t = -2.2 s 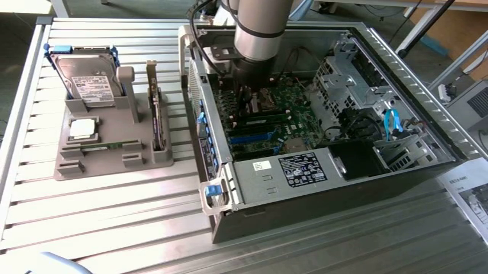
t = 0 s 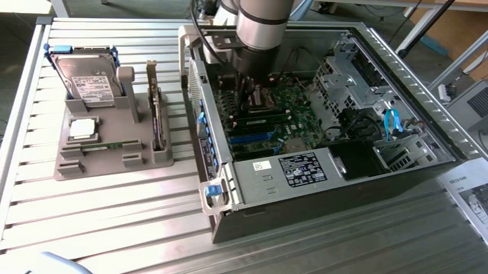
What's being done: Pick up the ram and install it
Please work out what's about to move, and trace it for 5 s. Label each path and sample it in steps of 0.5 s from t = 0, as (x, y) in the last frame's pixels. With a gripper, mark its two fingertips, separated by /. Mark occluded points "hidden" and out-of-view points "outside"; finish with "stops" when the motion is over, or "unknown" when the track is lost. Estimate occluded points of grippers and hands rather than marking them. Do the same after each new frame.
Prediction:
gripper: (243, 113)/(243, 113) (244, 110)/(244, 110) (244, 108)/(244, 108) (245, 106)/(245, 106) (246, 103)/(246, 103) (247, 100)/(247, 100) (248, 97)/(248, 97) (249, 94)/(249, 94) (250, 91)/(250, 91) (251, 88)/(251, 88) (252, 86)/(252, 86)

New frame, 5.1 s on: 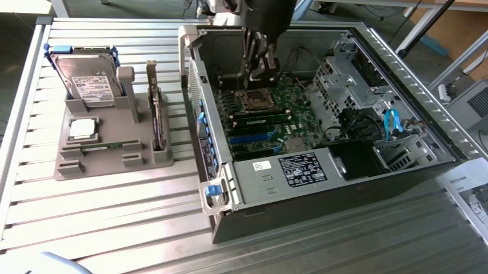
gripper: (252, 85)/(252, 85) (253, 83)/(253, 83) (253, 83)/(253, 83) (253, 82)/(253, 82) (252, 81)/(252, 81) (253, 81)/(253, 81) (256, 81)/(256, 81) (261, 80)/(261, 81) (266, 80)/(266, 80) (271, 80)/(271, 80) (275, 80)/(275, 80)

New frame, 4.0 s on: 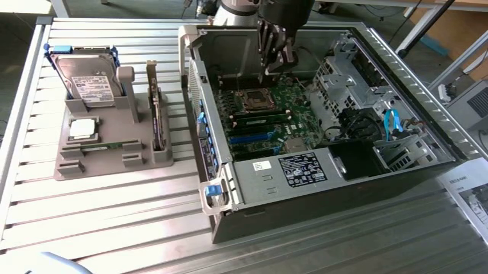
gripper: (266, 80)/(266, 80) (271, 80)/(271, 80) (275, 80)/(275, 80) (279, 79)/(279, 80) (283, 79)/(283, 79) (287, 79)/(287, 79) stops

